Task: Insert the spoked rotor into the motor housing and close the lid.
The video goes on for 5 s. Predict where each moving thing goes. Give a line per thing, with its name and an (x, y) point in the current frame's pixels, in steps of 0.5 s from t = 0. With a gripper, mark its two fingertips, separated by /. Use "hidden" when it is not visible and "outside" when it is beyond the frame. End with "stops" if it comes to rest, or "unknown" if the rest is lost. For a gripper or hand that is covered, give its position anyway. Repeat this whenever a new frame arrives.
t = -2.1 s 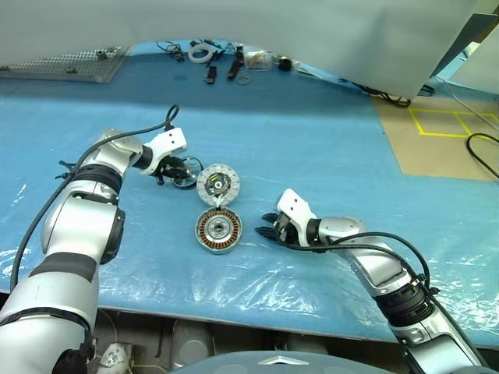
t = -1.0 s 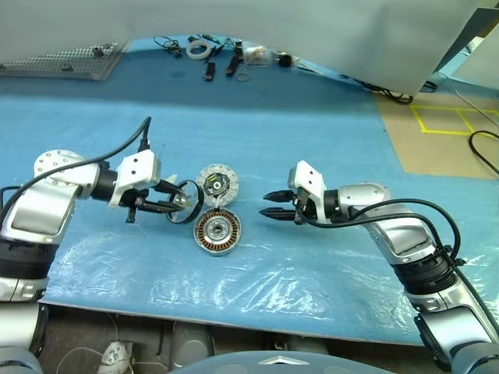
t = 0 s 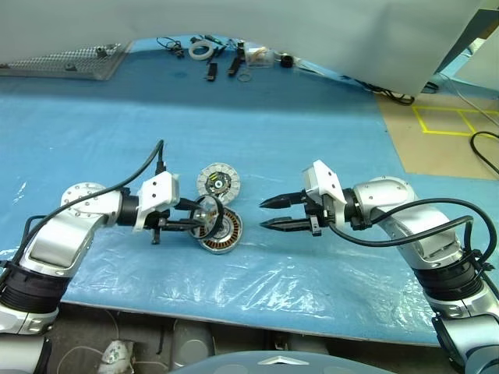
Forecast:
spoked rotor: (206, 217) (216, 227) (216, 225) (213, 226) (211, 222) (210, 218) (210, 224) (209, 224) (215, 229) stops
left gripper: (202, 207)/(204, 224) (215, 217)/(213, 235) (216, 216)/(212, 232) (213, 217)/(209, 233) (211, 214)/(208, 230) (209, 209)/(206, 225) (209, 214)/(205, 231) (209, 215)/(205, 231) (206, 198)/(207, 227) (195, 192)/(204, 218) (182, 208)/(196, 231)
right gripper: (259, 206)/(260, 224) (265, 207)/(264, 225) (269, 207)/(267, 224) (270, 207)/(268, 224) (269, 206)/(268, 222) (269, 205)/(267, 222) (270, 205)/(268, 222) (269, 205)/(267, 222) (267, 199)/(265, 216) (251, 195)/(249, 208) (221, 207)/(220, 211)

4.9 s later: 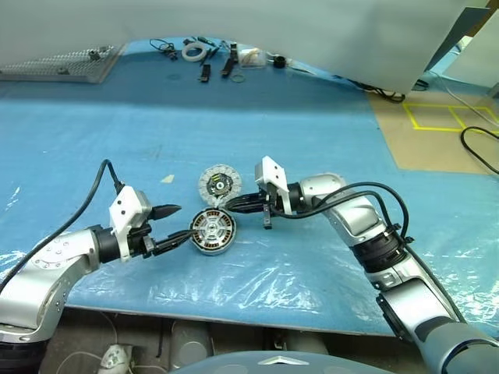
round silver motor lid: (220, 185) (218, 185) (215, 186) (214, 186) (214, 186) (214, 186) (214, 186) (212, 194) (211, 209) (209, 224) (208, 230)
left gripper: (182, 207)/(196, 231) (178, 209)/(192, 231) (174, 204)/(189, 227) (177, 197)/(192, 220) (181, 191)/(196, 213) (180, 192)/(195, 214) (178, 191)/(192, 214) (175, 197)/(188, 221) (171, 206)/(182, 233) (168, 216)/(177, 245) (171, 218)/(181, 245)
right gripper: (225, 204)/(224, 208) (205, 217)/(203, 221) (202, 221)/(200, 224) (229, 187)/(225, 197) (251, 160)/(243, 173) (235, 167)/(232, 173) (225, 170)/(223, 175) (218, 178)/(216, 182) (215, 193)/(214, 198) (213, 209)/(211, 214) (212, 216)/(211, 220)

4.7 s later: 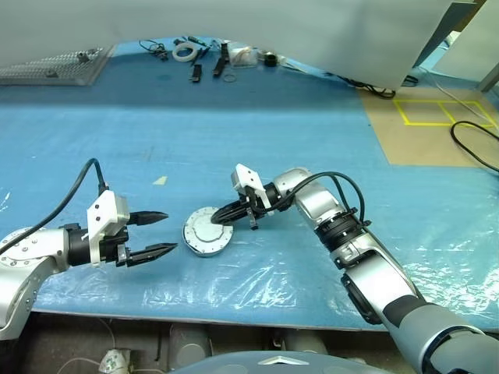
left gripper: (169, 216)/(178, 245) (173, 219)/(184, 245) (176, 221)/(189, 246) (179, 224)/(194, 247) (177, 223)/(192, 247) (173, 221)/(188, 245) (173, 223)/(188, 247) (174, 227)/(188, 250) (173, 226)/(188, 249) (172, 225)/(188, 248) (173, 223)/(187, 243)
right gripper: (212, 217)/(211, 221) (212, 215)/(211, 219) (212, 213)/(211, 217) (212, 211)/(210, 215) (212, 211)/(210, 215) (213, 210)/(212, 215) (211, 206)/(211, 222) (205, 212)/(206, 240) (201, 211)/(200, 240) (202, 212)/(203, 242) (201, 214)/(204, 245)

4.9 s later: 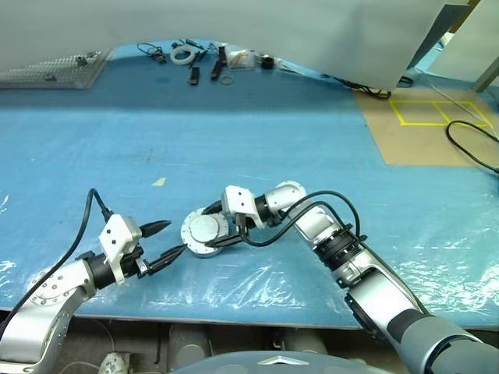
round motor housing: (206, 233) (207, 233) (207, 234) (209, 234) (211, 234) (213, 234) (215, 234) (217, 234) (216, 232) (216, 230) (217, 225)
round silver motor lid: (205, 231) (206, 231) (207, 231) (209, 231) (211, 231) (213, 231) (215, 231) (217, 231) (216, 229) (215, 227) (216, 222)
left gripper: (172, 222)/(187, 245) (180, 224)/(188, 237) (187, 228)/(190, 233) (191, 229)/(194, 234) (194, 227)/(196, 232) (195, 227)/(198, 232) (198, 227)/(200, 232) (200, 227)/(202, 231) (200, 228)/(202, 233) (200, 229)/(202, 234) (194, 223)/(196, 227)
right gripper: (200, 214)/(203, 245) (202, 214)/(205, 245) (203, 214)/(206, 245) (204, 214)/(207, 245) (205, 211)/(208, 245) (215, 213)/(216, 241) (230, 219)/(229, 234) (245, 224)/(242, 227) (232, 229)/(230, 225) (222, 226)/(218, 219) (222, 221)/(218, 211)

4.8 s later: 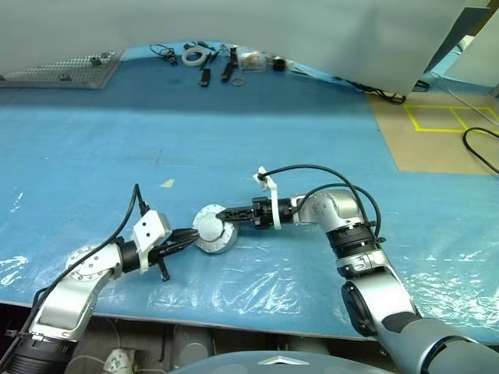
round motor housing: (215, 230) (220, 217) (225, 204) (228, 179) (221, 147) (217, 138) (210, 141) (211, 146) (212, 148) (214, 150) (210, 147)
round silver motor lid: (214, 228) (219, 214) (224, 201) (227, 177) (220, 145) (216, 136) (209, 139) (210, 143) (212, 146) (214, 149) (209, 145)
left gripper: (198, 230)/(200, 235) (189, 212)/(191, 217) (180, 195)/(182, 199) (173, 181)/(175, 185) (179, 161)/(195, 166) (194, 154)/(200, 148) (209, 149)/(216, 136) (209, 143)/(214, 129) (211, 146)/(216, 132) (212, 149)/(218, 135) (208, 145)/(213, 132)
right gripper: (219, 226)/(215, 216) (226, 213)/(223, 203) (234, 201)/(231, 190) (240, 178)/(238, 167) (236, 149)/(234, 135) (233, 140)/(231, 125) (226, 143)/(224, 129) (227, 147)/(224, 133) (227, 149)/(224, 134) stops

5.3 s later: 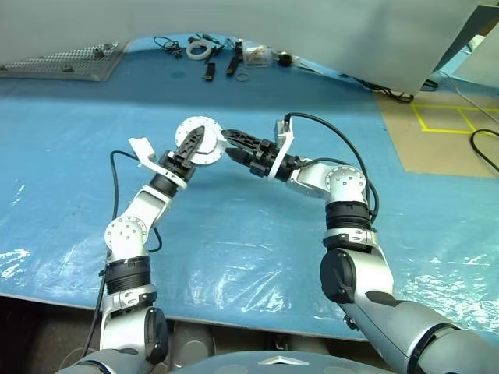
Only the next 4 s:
round motor housing: (201, 142) (157, 151) (129, 166) (130, 177) (123, 181) (115, 184) stops
round silver motor lid: (200, 140) (156, 149) (129, 164) (129, 175) (123, 179) (113, 181) stops
left gripper: (200, 140)/(204, 126) (157, 149)/(160, 135) (133, 164)/(135, 152) (135, 176)/(138, 164) (131, 179)/(133, 168) (101, 166)/(104, 156) (127, 170)/(133, 172) (167, 178)/(178, 195) (184, 182)/(197, 205)
right gripper: (225, 150)/(221, 132) (251, 156)/(246, 145) (260, 167)/(254, 171) (254, 173)/(244, 187) (254, 172)/(243, 186) (254, 173)/(243, 185) (258, 177)/(249, 192) (265, 181)/(257, 199) (268, 183)/(260, 203)

